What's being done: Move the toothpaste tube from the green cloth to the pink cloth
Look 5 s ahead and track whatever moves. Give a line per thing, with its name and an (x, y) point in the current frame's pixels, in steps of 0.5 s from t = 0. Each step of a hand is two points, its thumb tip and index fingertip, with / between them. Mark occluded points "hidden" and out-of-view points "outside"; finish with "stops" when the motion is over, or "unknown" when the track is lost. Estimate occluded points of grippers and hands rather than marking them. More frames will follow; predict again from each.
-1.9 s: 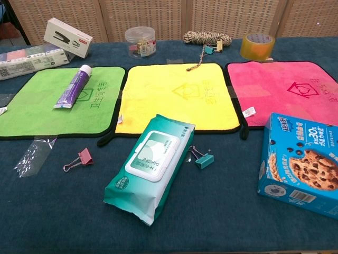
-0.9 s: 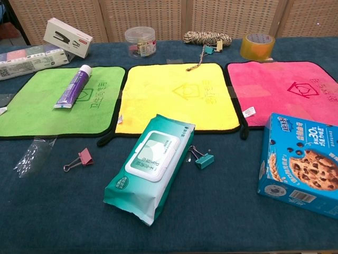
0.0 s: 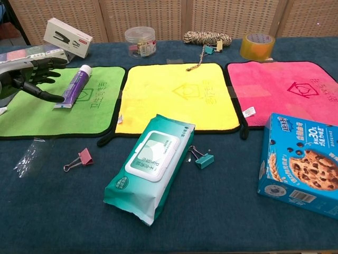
purple toothpaste tube: (74, 87) (78, 87) (92, 88) (103, 89) (110, 90) (123, 92) (140, 93) (158, 94) (178, 95) (185, 97) (185, 97)
left robot hand: (64, 99)/(67, 62) (83, 105)/(88, 67) (101, 103)/(102, 66) (114, 101)/(114, 65) (124, 99)/(122, 63) (138, 101)/(136, 66) (158, 102)/(154, 67) (179, 102)/(172, 67) (200, 106)/(193, 70) (197, 99)/(194, 57) (109, 76)/(119, 24)

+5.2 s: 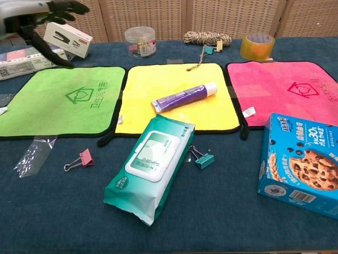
purple toothpaste tube: (185, 97) (185, 97) (185, 97) (185, 97) (187, 97) (199, 96) (226, 93) (258, 91) (282, 90) (294, 91) (294, 91)
right robot hand: outside (312, 93)/(275, 34) (215, 101)/(176, 66) (191, 115)/(150, 91) (191, 114)/(158, 101) (201, 111)/(173, 104) (227, 106)/(200, 100) (259, 103)/(230, 97) (283, 100)/(255, 95) (291, 87)/(264, 81) (287, 69)/(260, 60)

